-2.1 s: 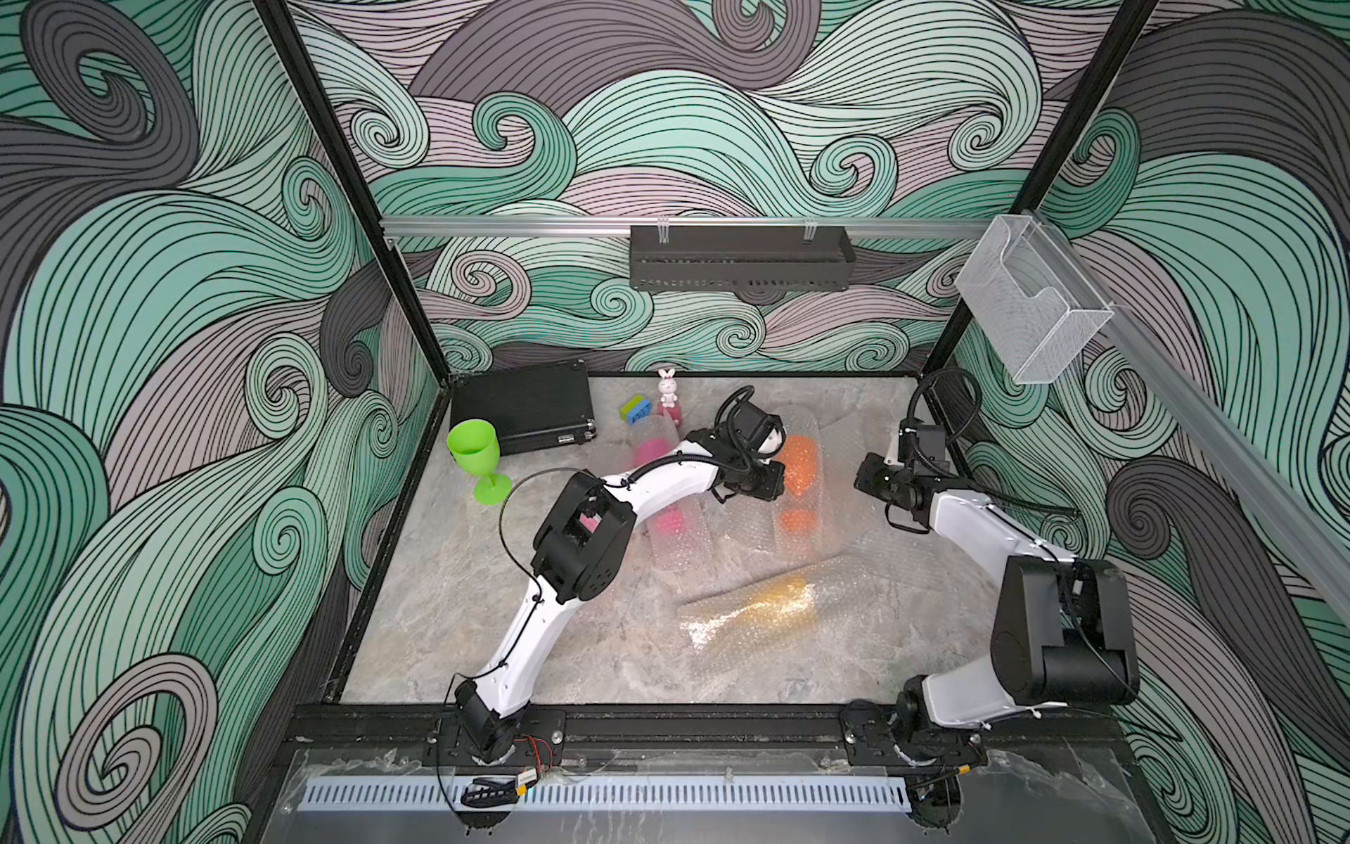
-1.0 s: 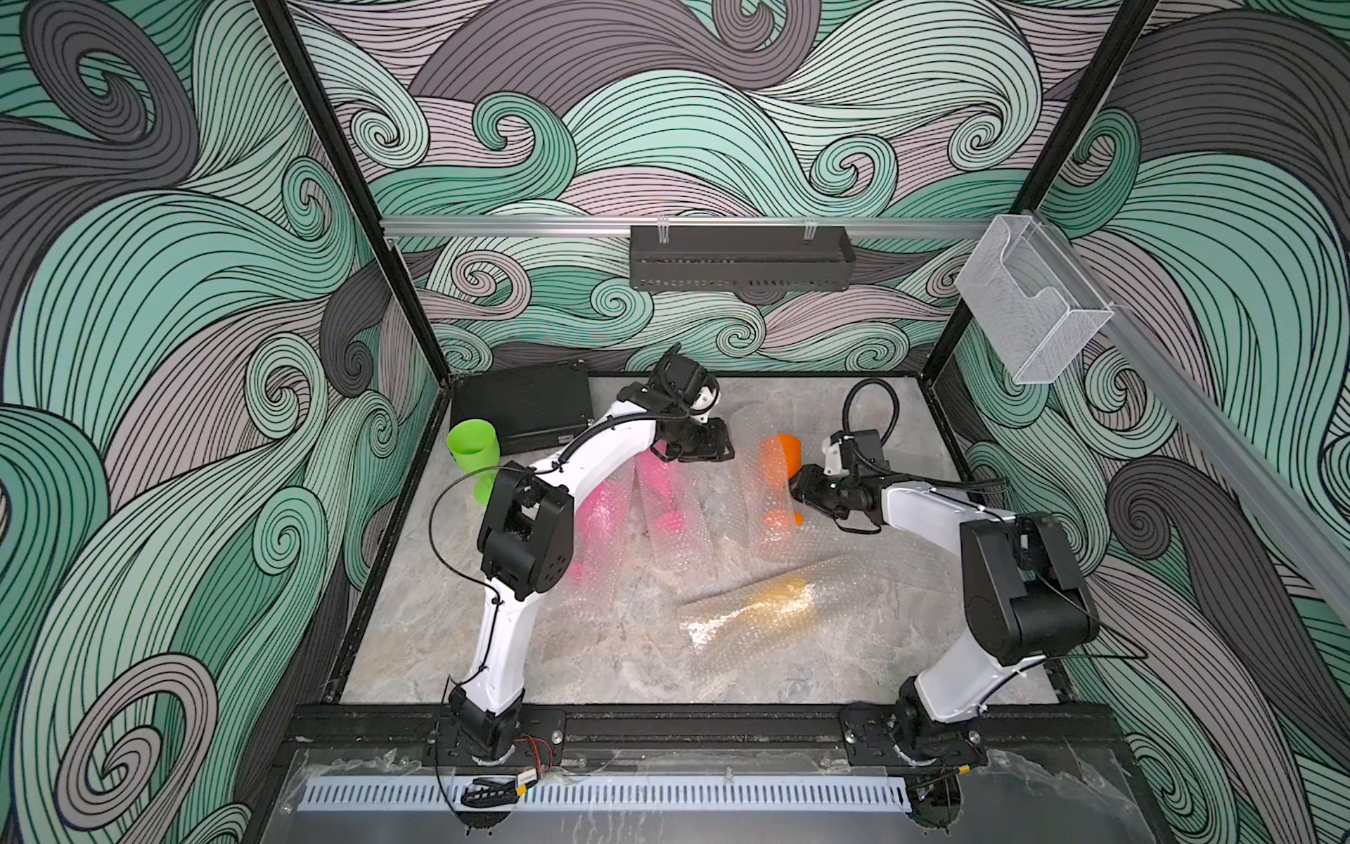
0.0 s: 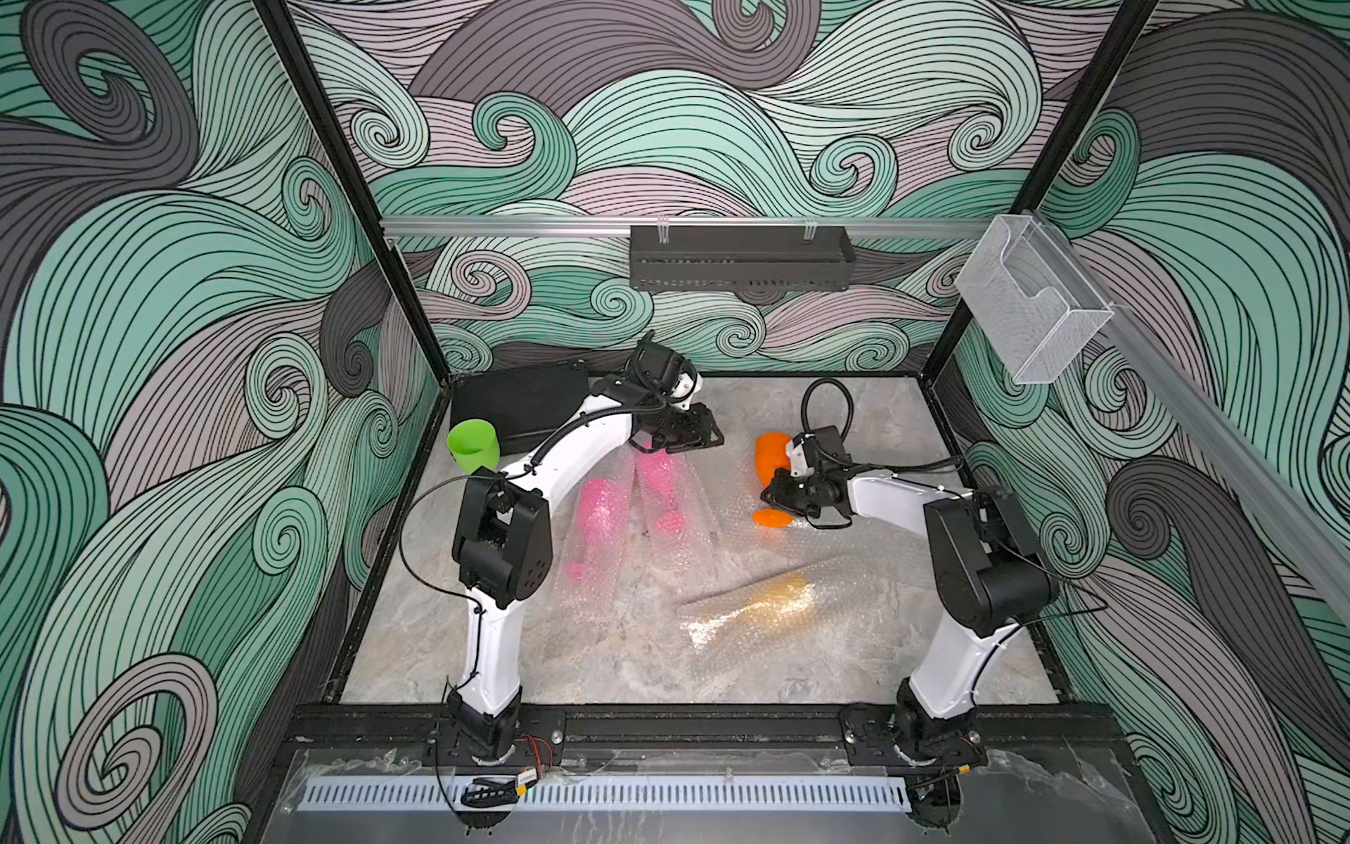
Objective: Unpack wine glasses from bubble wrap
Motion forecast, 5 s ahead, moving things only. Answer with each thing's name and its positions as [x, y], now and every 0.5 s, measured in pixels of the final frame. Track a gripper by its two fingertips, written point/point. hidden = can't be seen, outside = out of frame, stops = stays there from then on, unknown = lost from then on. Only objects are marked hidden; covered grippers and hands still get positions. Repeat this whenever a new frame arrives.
orange wine glass: [774, 473] [777, 453] [771, 442] [744, 450] [732, 455] [722, 451] [710, 447] [635, 413] [569, 414] [546, 440] [544, 431]
robot's left gripper: [703, 445]/[723, 441] [697, 439]/[716, 434] [688, 423]/[705, 415] [696, 399]/[714, 389] [690, 419]/[708, 409] [698, 428]/[700, 427] [684, 434]/[686, 433] [598, 390]/[599, 389] [516, 405]/[518, 404] [516, 429]/[518, 428] [517, 417]/[519, 417]
robot's right gripper: [763, 496]/[771, 499] [768, 477]/[775, 479] [765, 471]/[772, 469] [744, 481]/[751, 475] [738, 483]/[745, 477] [731, 481]/[738, 473] [716, 486]/[737, 462] [708, 479]/[733, 450] [707, 479]/[733, 457] stops

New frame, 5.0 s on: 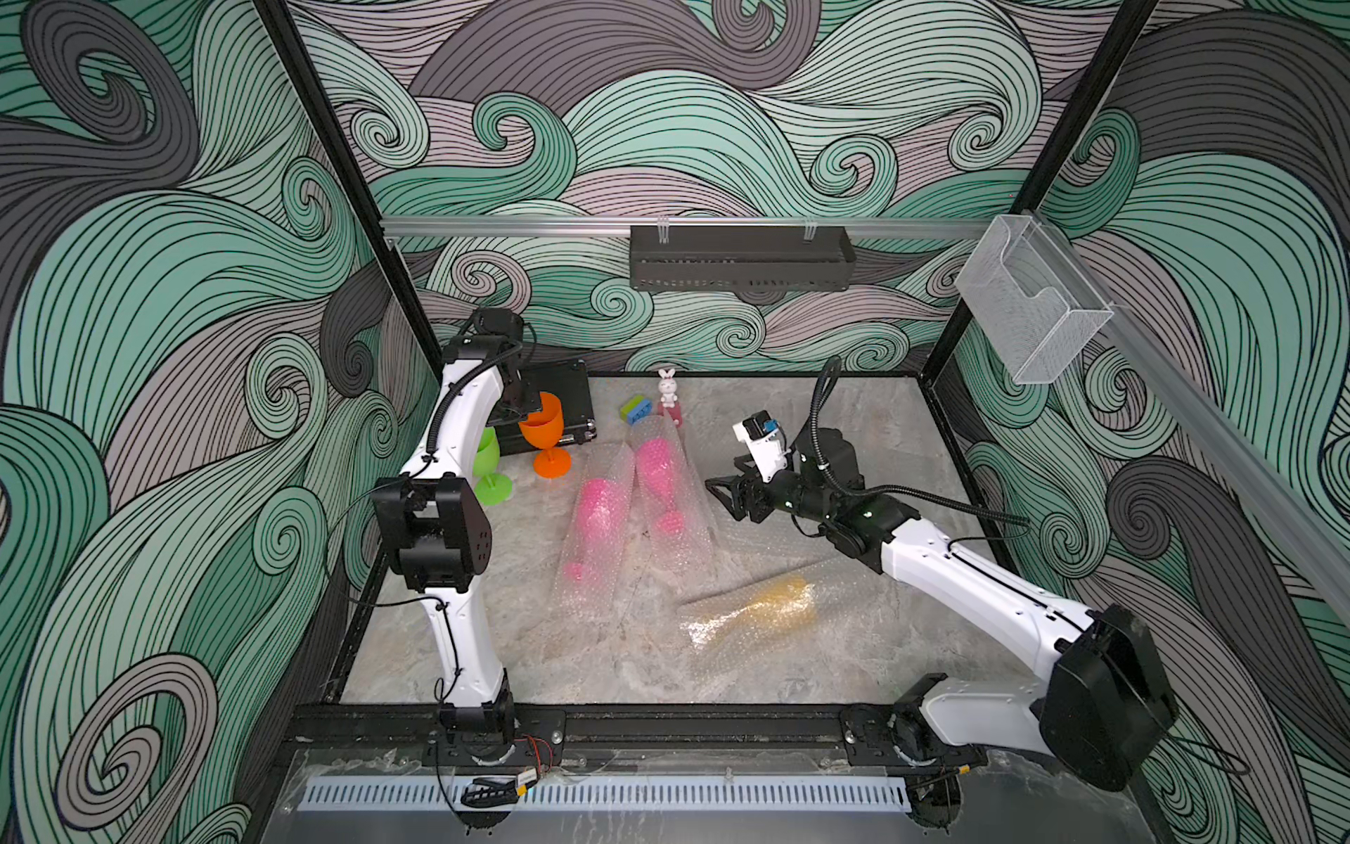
yellow wine glass: [762, 610] [762, 610] [762, 610] [762, 610] [762, 610] [762, 610] [756, 606] [753, 602] [738, 587] [735, 559] [732, 549]
clear bubble wrap sheet: [772, 610] [772, 610] [772, 610] [772, 610] [772, 610] [772, 610] [764, 608] [760, 604] [738, 589] [738, 561] [736, 551]
robot's left gripper: [517, 417]/[519, 417] [519, 426]/[522, 425] [504, 408]/[528, 404] [551, 402]/[578, 399] [647, 465]/[671, 462] [671, 494]/[694, 492] [674, 495]/[697, 494] [676, 497]/[698, 495] [678, 513]/[699, 511] [682, 510]/[703, 508] [680, 531]/[700, 528]
robot's right gripper: [707, 484]/[734, 463] [707, 487]/[735, 467] [712, 494]/[740, 475] [741, 498]/[775, 495] [790, 567]/[829, 574] [785, 592]/[825, 605] [790, 588]/[815, 597] [796, 587]/[799, 588] [773, 562]/[774, 562] [761, 532]/[762, 532] [750, 511]/[757, 508]

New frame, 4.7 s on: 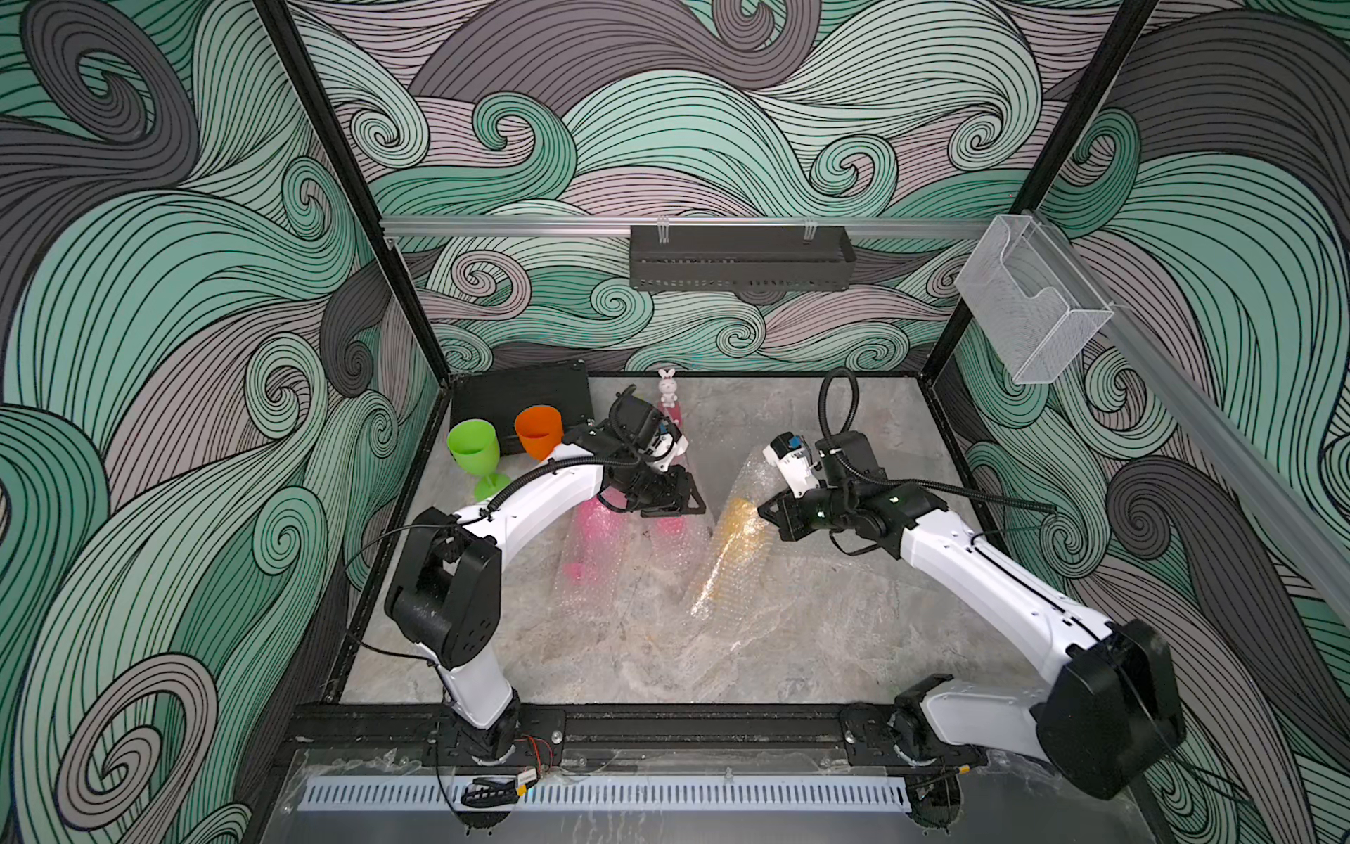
clear bubble wrap sheet: [738, 549] [734, 553] [730, 557] [732, 560] [738, 562] [741, 563] [745, 563] [749, 562] [755, 561] [764, 560] [768, 558]
robot's left gripper: [683, 512]/[704, 510] [681, 535]/[701, 531] [692, 539]/[711, 535] [694, 547]/[714, 543] [702, 561]/[724, 558] [715, 567]/[739, 565] [722, 571]/[737, 570] [732, 567]/[733, 567] [737, 568]/[738, 568] stops
robot's right gripper: [760, 512]/[760, 511] [747, 513]/[771, 505] [745, 553]/[775, 548] [751, 571]/[765, 570] [769, 569]/[771, 569] [770, 568]/[773, 568] [758, 569]/[775, 568] [770, 564]/[789, 562] [769, 551]/[789, 550] [772, 529]/[793, 528] [765, 531]/[785, 530]

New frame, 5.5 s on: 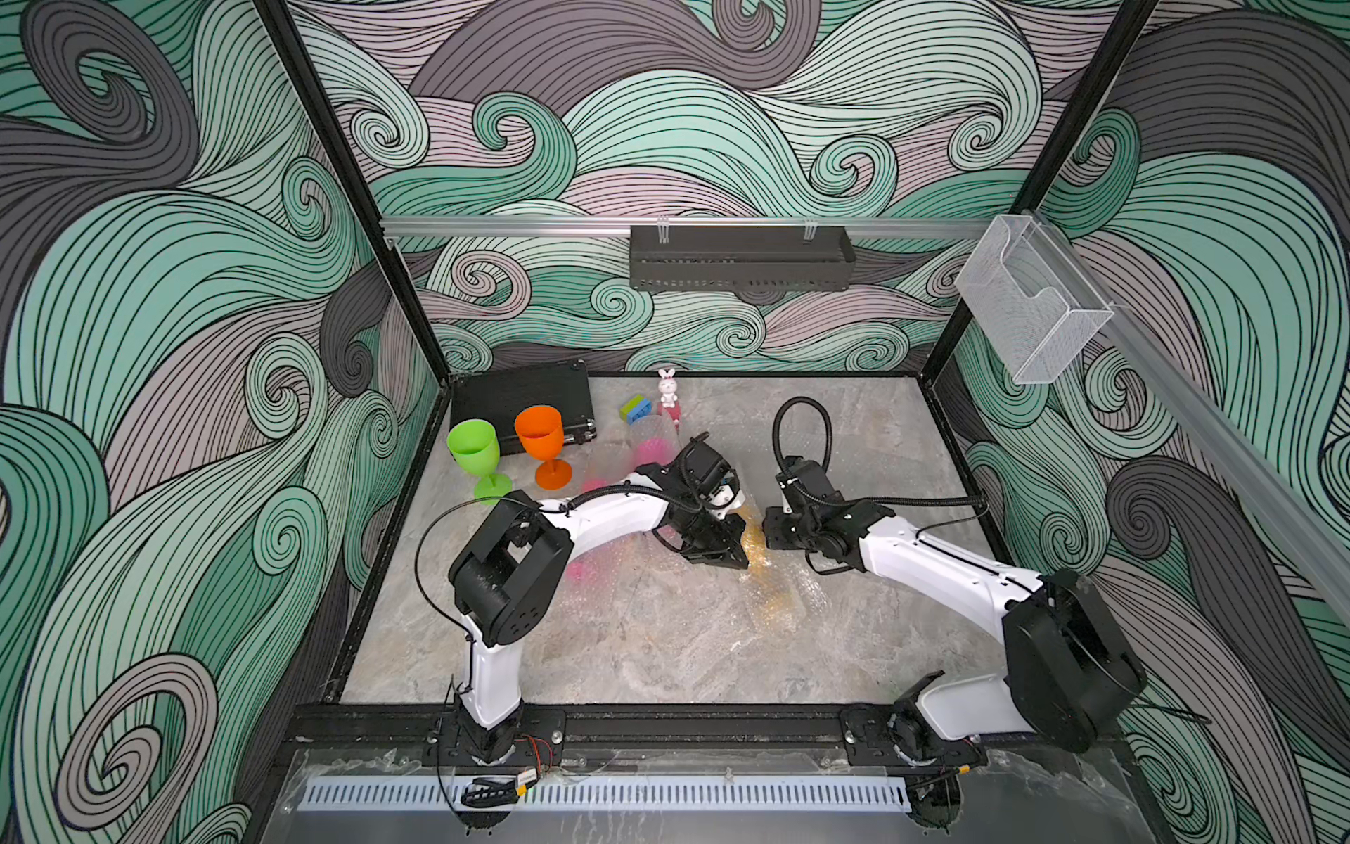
robot's left gripper: [745, 567]/[746, 567] [745, 569]/[746, 569] [741, 573]/[742, 573] [727, 577]/[729, 577] [716, 575]/[729, 574] [717, 566]/[734, 565] [731, 541]/[752, 538] [728, 536]/[755, 535] [711, 566]/[739, 569] [708, 563]/[724, 564] [689, 560]/[707, 559]
robot's right gripper: [764, 525]/[784, 526] [770, 514]/[786, 515] [770, 529]/[789, 530] [780, 551]/[808, 551] [795, 584]/[827, 587] [795, 586]/[800, 586] [809, 542]/[810, 542] [829, 543]/[830, 543] [829, 552]/[830, 552] [840, 559]/[858, 566] [839, 545]/[859, 553]

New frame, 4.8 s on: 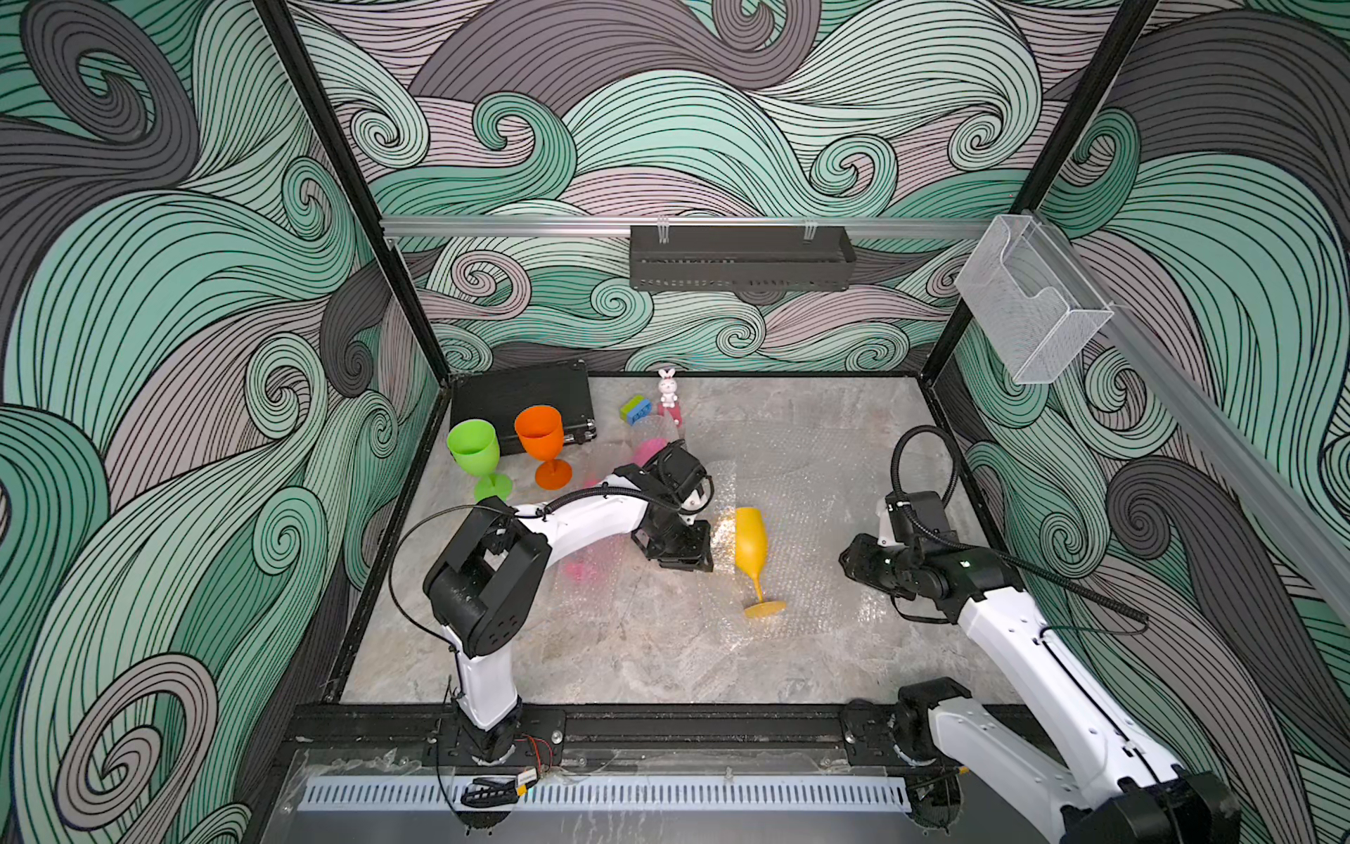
yellow wine glass: [753, 557] [742, 557] [742, 557] [744, 554] [747, 541] [748, 525] [749, 509] [740, 511] [740, 506] [723, 474] [644, 463]
robot's left gripper: [694, 568]/[711, 568] [680, 545]/[701, 543] [696, 536]/[716, 530] [696, 539]/[717, 533] [698, 532]/[718, 526] [698, 491]/[720, 481] [698, 483]/[718, 469] [705, 488]/[715, 483] [708, 488]/[710, 487] [696, 454]/[697, 454] [606, 440]/[607, 439]
robot's right gripper: [841, 558]/[861, 567] [794, 549]/[818, 555] [746, 568]/[766, 571] [738, 586]/[747, 587] [757, 569]/[763, 569] [766, 539]/[771, 537] [753, 541]/[758, 537] [748, 543]/[752, 538] [746, 540]/[756, 529] [744, 534]/[769, 510] [754, 530]/[782, 509]

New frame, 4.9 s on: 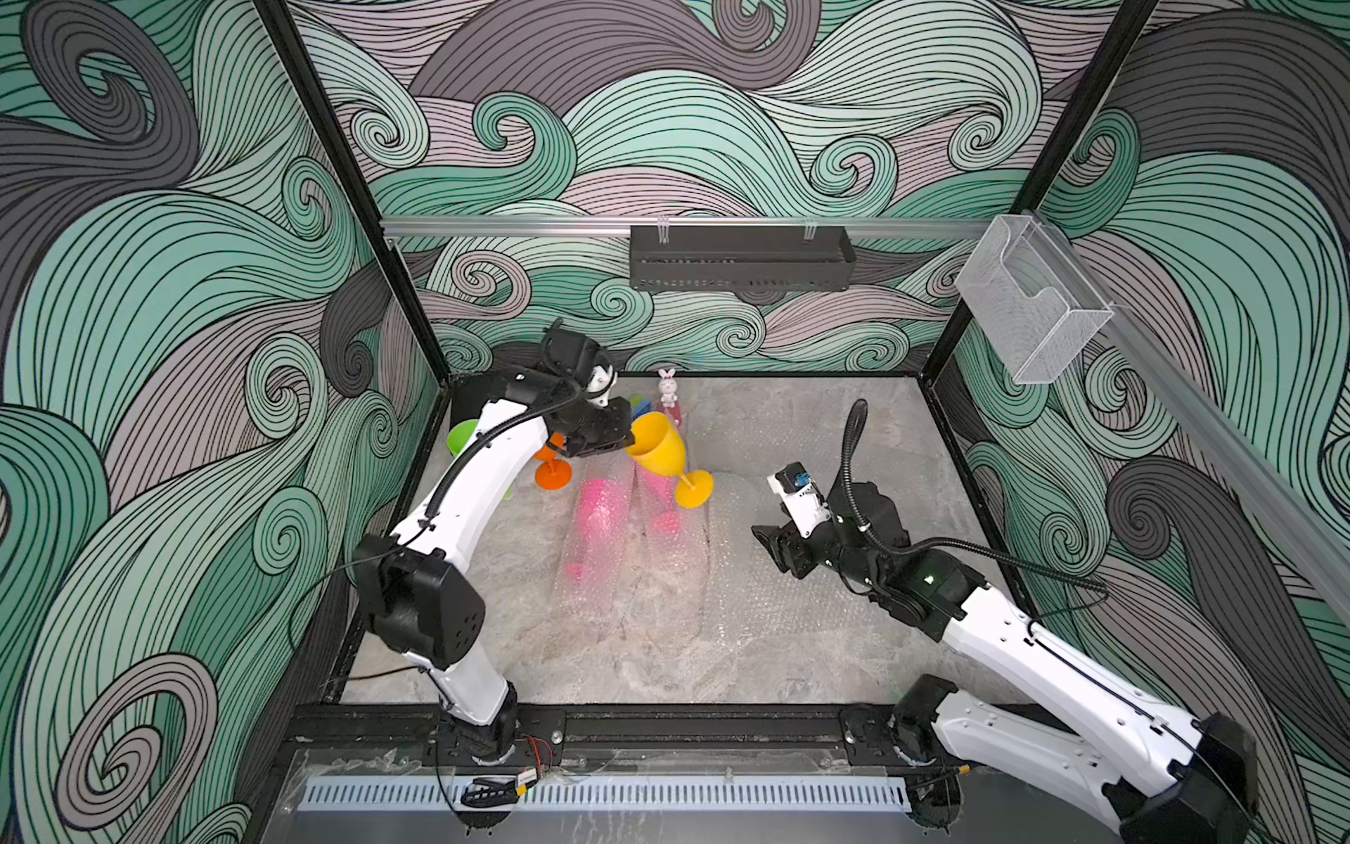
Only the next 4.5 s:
yellow wine glass: [669, 456] [548, 490] [445, 513] [430, 487] stops
robot's left gripper: [632, 442]/[634, 441] [487, 460]/[489, 459] [397, 526]/[398, 525] [392, 492]/[393, 490] [405, 484]/[406, 483] [396, 498]/[415, 485] [379, 462]/[403, 447] [496, 444]/[520, 431] [622, 492]/[646, 484] [700, 559]/[731, 557]
robot's right gripper: [754, 529]/[781, 508] [754, 531]/[781, 511] [753, 528]/[781, 510] [757, 524]/[785, 506] [757, 523]/[786, 506] [757, 524]/[785, 506] [756, 525]/[785, 508] [750, 528]/[779, 521] [764, 542]/[799, 547] [833, 542]/[871, 559]

